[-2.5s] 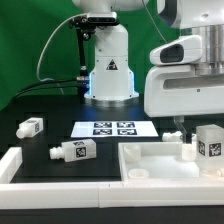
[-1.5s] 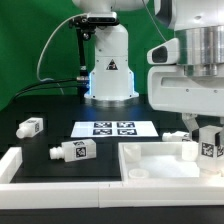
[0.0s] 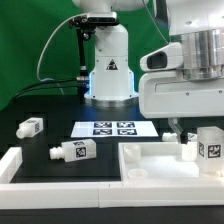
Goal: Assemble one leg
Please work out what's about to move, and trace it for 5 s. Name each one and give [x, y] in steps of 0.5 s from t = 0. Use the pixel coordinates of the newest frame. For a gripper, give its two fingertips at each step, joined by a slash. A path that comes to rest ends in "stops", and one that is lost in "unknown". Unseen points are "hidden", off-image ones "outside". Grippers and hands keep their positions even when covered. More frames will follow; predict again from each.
gripper: [189, 143]/outside [201, 143]/[220, 143] [203, 142]/[220, 145] [211, 142]/[218, 147] [200, 141]/outside [198, 142]/outside [192, 148]/outside [204, 146]/[222, 146] [205, 146]/[221, 149] [208, 145]/[219, 149] [199, 143]/outside

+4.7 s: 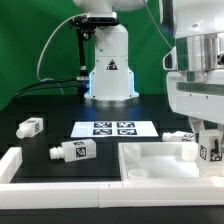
gripper: [204, 144]/[222, 150] [197, 144]/outside [197, 145]/outside [205, 145]/outside [208, 145]/[221, 148] [210, 145]/[222, 150] [197, 143]/outside [190, 146]/outside [202, 145]/outside [203, 144]/[222, 145] [209, 140]/[220, 145]

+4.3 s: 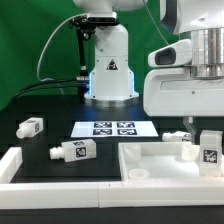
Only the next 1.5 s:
gripper: [203, 144]/[222, 145] [205, 142]/[219, 145] [214, 141]/[218, 146] [214, 140]/[218, 148]

